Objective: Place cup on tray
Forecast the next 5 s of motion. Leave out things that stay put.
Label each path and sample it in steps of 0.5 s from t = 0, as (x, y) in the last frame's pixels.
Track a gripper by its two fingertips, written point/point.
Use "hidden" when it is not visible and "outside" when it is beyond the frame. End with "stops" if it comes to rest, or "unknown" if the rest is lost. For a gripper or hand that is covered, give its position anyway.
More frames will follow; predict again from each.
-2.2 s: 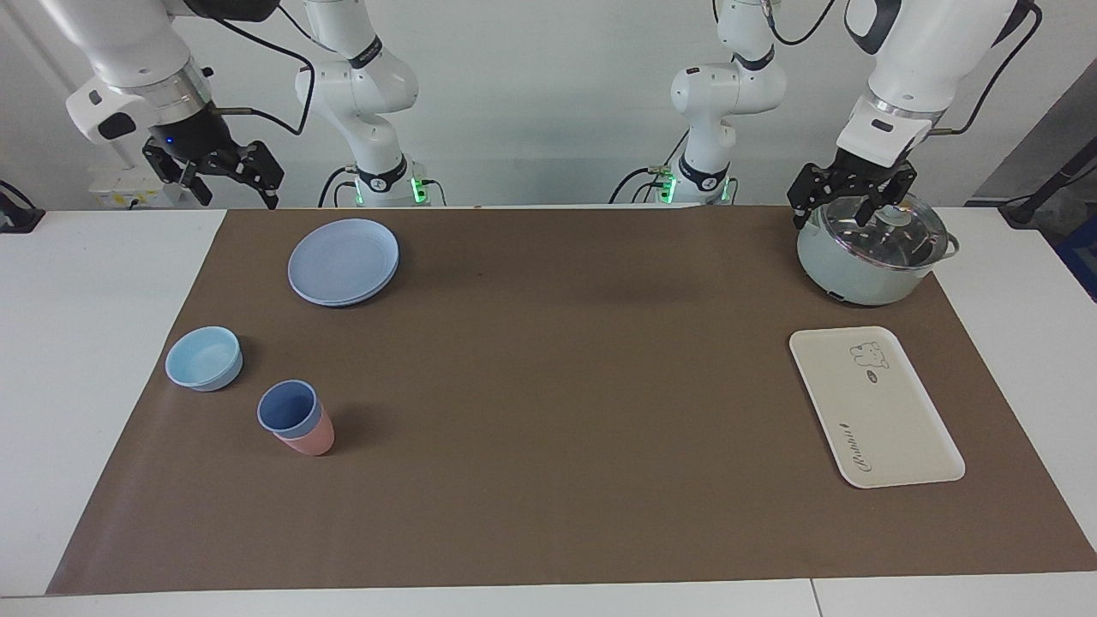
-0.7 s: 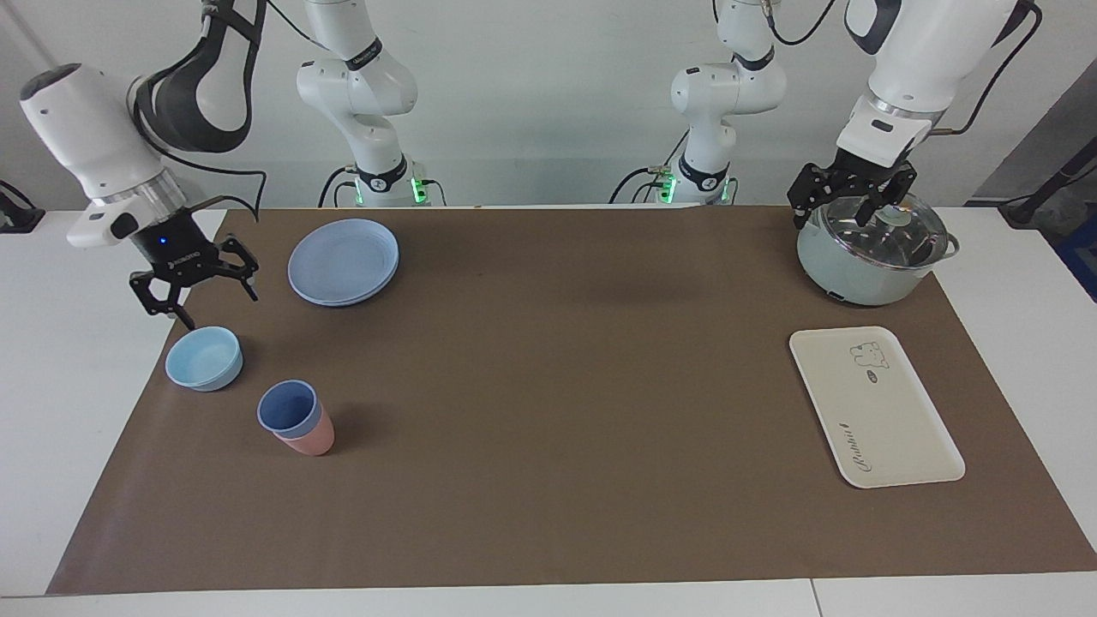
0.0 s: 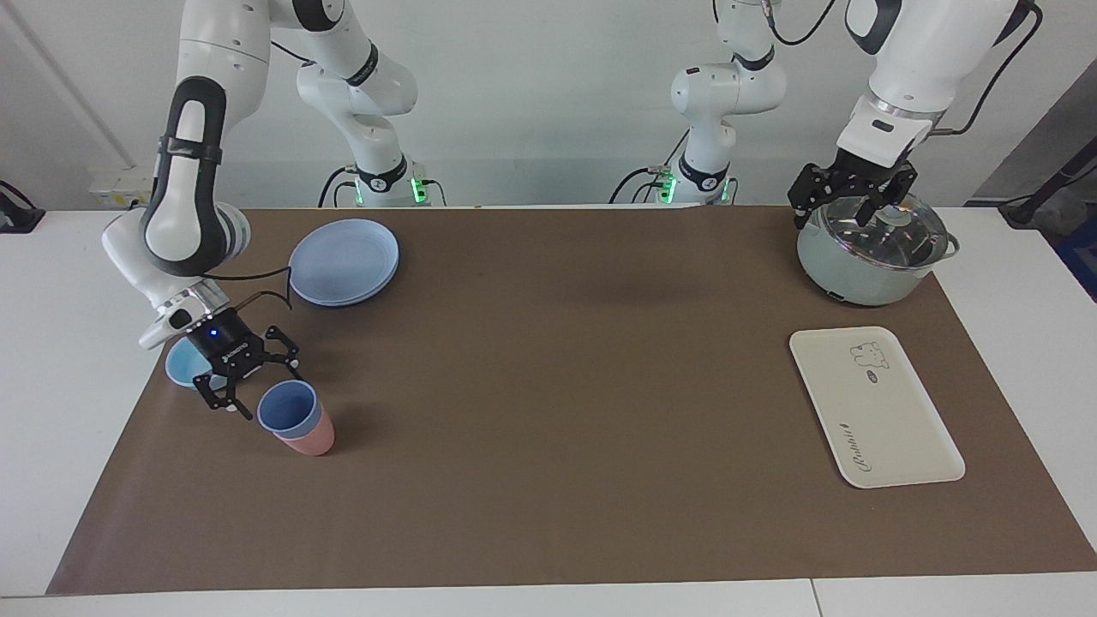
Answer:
blue cup: (295, 416) (295, 416) (295, 416) (296, 417) (297, 418) (298, 418) (300, 410) (357, 365) (444, 309) (487, 284) (494, 274)
pink cup: (302, 427) (302, 427) (302, 427) (302, 427) (304, 427) (305, 426) (307, 418) (357, 371) (434, 313) (471, 289) (476, 279)
robot's left gripper: (802, 224)/(860, 221) (802, 224)/(860, 221) (804, 224)/(861, 221) (800, 224)/(858, 221) (792, 222)/(850, 223) (792, 222)/(851, 223) (793, 234)/(851, 234) (784, 233)/(843, 233) (734, 233)/(790, 237) (672, 264)/(706, 265) (576, 281)/(605, 281)
robot's right gripper: (253, 418)/(300, 384) (272, 431)/(316, 394) (281, 436)/(325, 399) (286, 440)/(330, 403) (282, 444)/(328, 406) (288, 445)/(327, 412) (290, 434)/(335, 400) (344, 371)/(390, 339) (440, 320)/(482, 293) (461, 296)/(501, 269) (465, 296)/(504, 270)

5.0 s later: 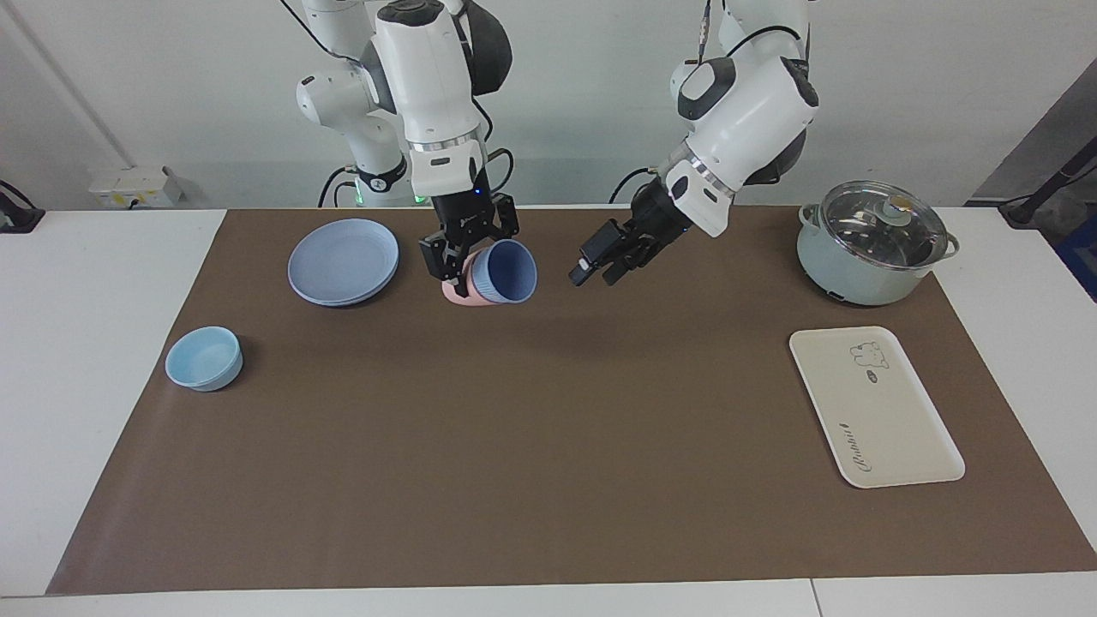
blue cup: (494, 274) (504, 273) (504, 273) (543, 277) (649, 297) (780, 324) (879, 333) (909, 373) (905, 383) (903, 393) (902, 399)
pink cup: (475, 279) (485, 278) (485, 278) (486, 279) (460, 296) (398, 334) (314, 384) (296, 419) stops
robot's left gripper: (580, 281)/(609, 281) (539, 280)/(562, 281) (529, 278)/(533, 278) (548, 268)/(551, 268) (686, 306)/(689, 306) (827, 324)/(831, 325) (925, 329)/(929, 329) (933, 369)/(937, 368) (925, 383)/(929, 382) (929, 385)/(933, 385) (919, 386)/(948, 380)
robot's right gripper: (464, 296)/(503, 270) (477, 293)/(514, 268) (475, 294)/(512, 269) (475, 294)/(513, 269) (446, 307)/(489, 284) (358, 360)/(409, 331) (286, 413)/(333, 379) (277, 440)/(321, 406) (277, 451)/(316, 417) (265, 445)/(313, 406) (228, 393)/(283, 356)

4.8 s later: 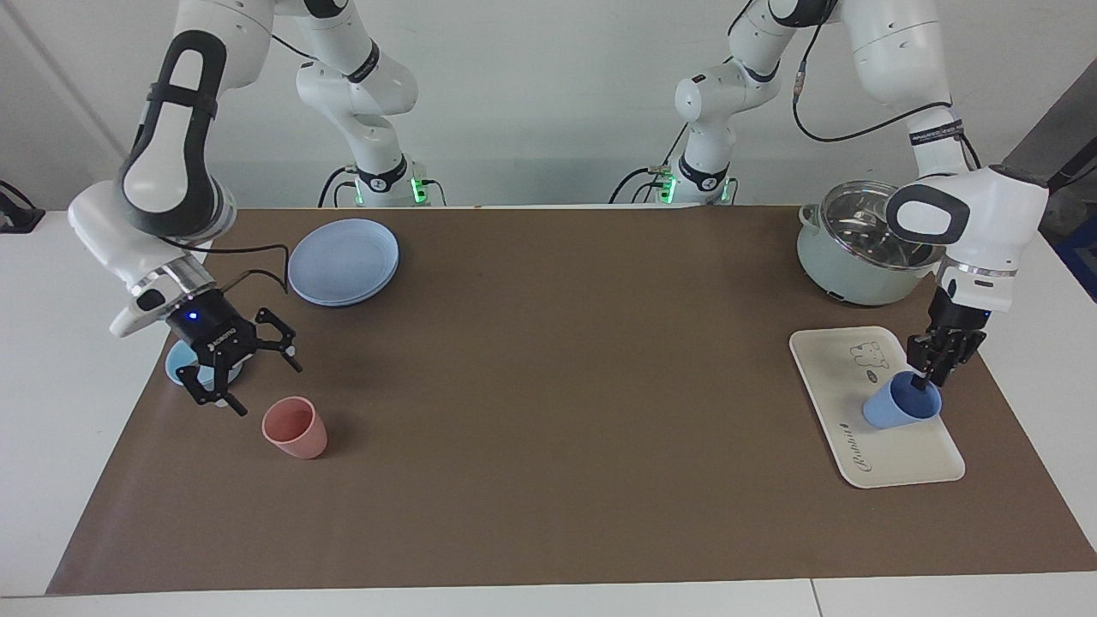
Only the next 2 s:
robot's left gripper: (923, 386)/(939, 383) (918, 384)/(956, 376) (905, 345)/(943, 344) (841, 288)/(898, 290) (820, 217)/(882, 216)
robot's right gripper: (248, 416)/(300, 376) (210, 367)/(270, 340) (236, 311)/(296, 307) (196, 220)/(260, 221) (203, 209)/(268, 209)

